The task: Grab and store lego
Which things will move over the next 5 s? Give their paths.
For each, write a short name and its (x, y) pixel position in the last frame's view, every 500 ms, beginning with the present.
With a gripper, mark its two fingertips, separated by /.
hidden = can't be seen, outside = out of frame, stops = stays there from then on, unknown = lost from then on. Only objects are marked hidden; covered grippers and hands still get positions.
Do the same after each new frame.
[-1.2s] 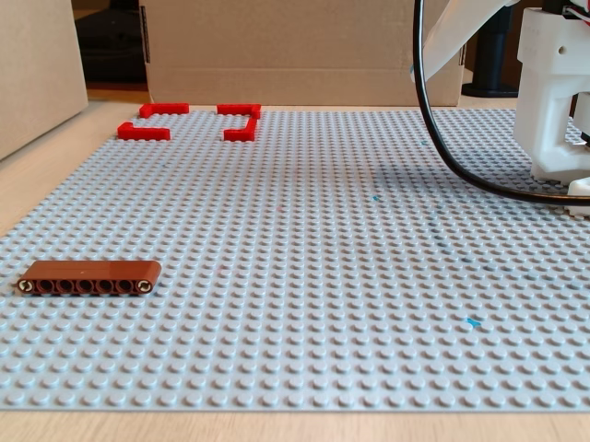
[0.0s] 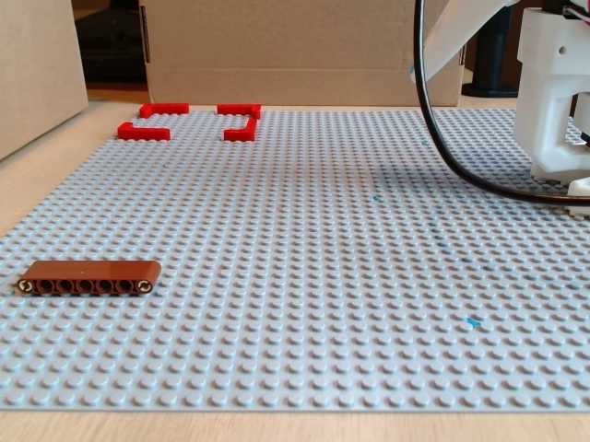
brown lego beam: (89, 277) (89, 277) (89, 277) (89, 277) (89, 277) (87, 280) (75, 291) (52, 227) (17, 73) (50, 29) (141, 18)
white robot gripper: (416, 81)/(414, 76) (388, 62)/(385, 57) outside (128, 66)/(146, 65) (81, 198)/(99, 182) (79, 283)/(103, 244) (72, 305)/(93, 269) (48, 244)/(70, 214) (7, 83)/(30, 63) (45, 34)/(58, 23) (139, 25)/(147, 17)

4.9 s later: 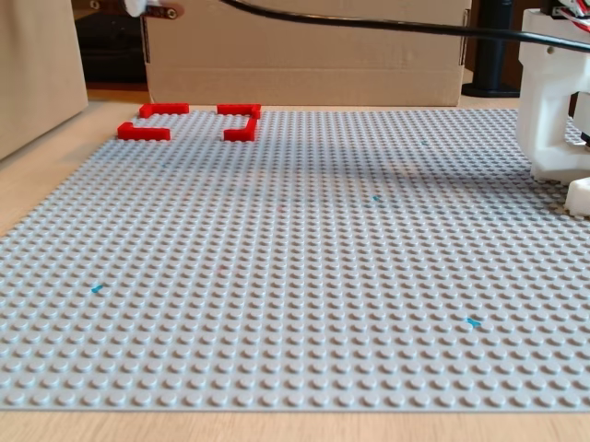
brown lego beam: (136, 8) (160, 55) (183, 102) (191, 121) stops
white robot gripper: (134, 16)/(142, 7) (158, 63)/(166, 53) (183, 110)/(190, 99) (192, 119)/(201, 106) (197, 77)/(208, 68) outside outside (443, 97)/(442, 91) (435, 93)/(432, 87) (426, 89)/(423, 83) (420, 87)/(418, 81)

